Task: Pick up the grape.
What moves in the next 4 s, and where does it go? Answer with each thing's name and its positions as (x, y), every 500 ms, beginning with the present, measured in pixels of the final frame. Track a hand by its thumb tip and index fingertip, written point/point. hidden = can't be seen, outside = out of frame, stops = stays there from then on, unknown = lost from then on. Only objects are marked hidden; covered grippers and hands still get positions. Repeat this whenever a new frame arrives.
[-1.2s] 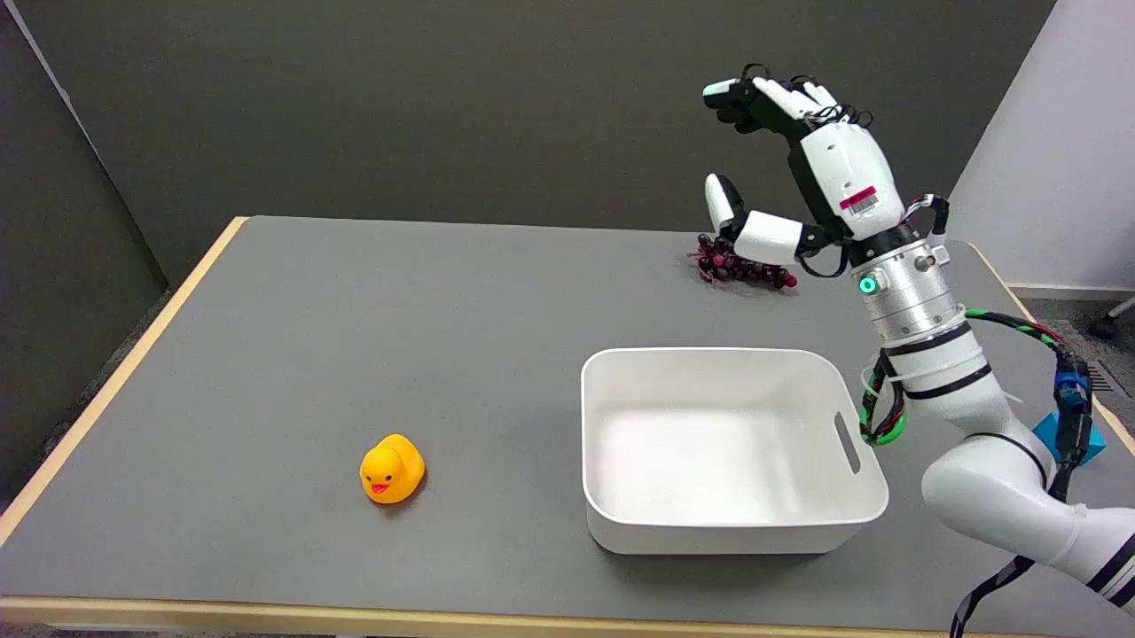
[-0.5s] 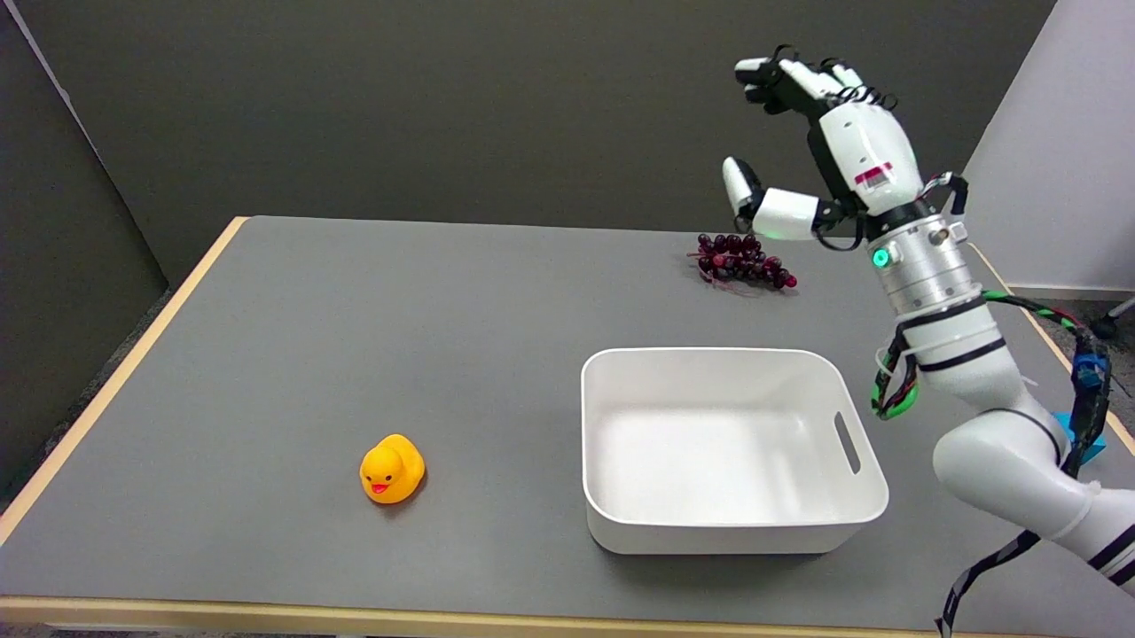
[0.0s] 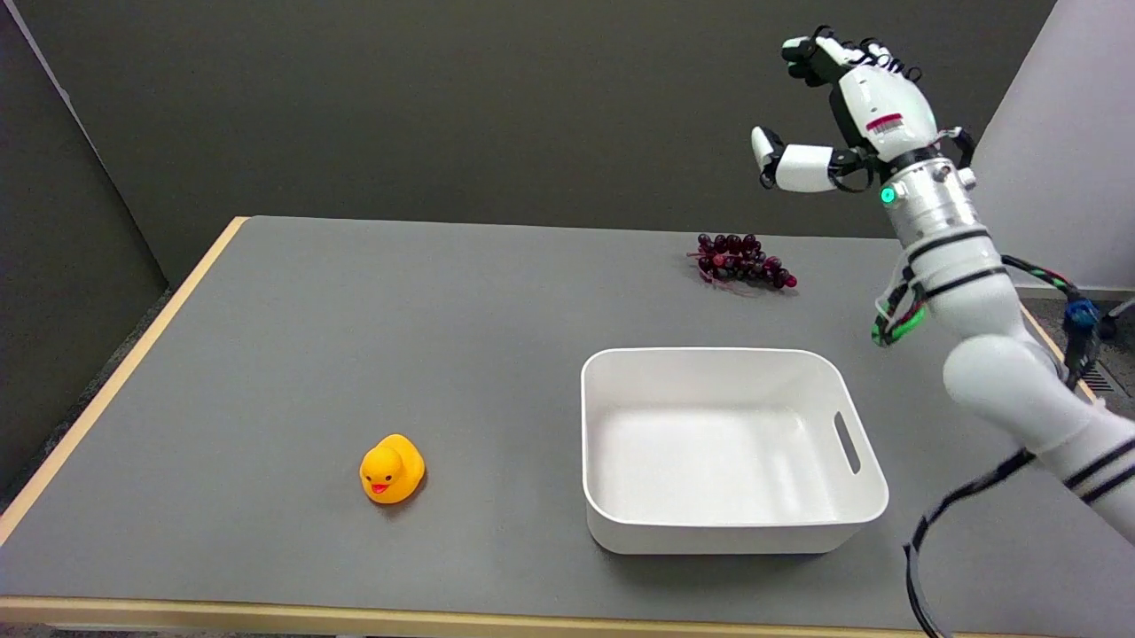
white five-fingered robot hand: (757, 129)/(784, 46) (722, 177)/(738, 117) (715, 217)/(727, 167) (725, 242)/(739, 196) (736, 244)/(752, 202) (726, 253)/(745, 216) (725, 262)/(740, 229) (727, 271)/(736, 243) (729, 278)/(732, 253)

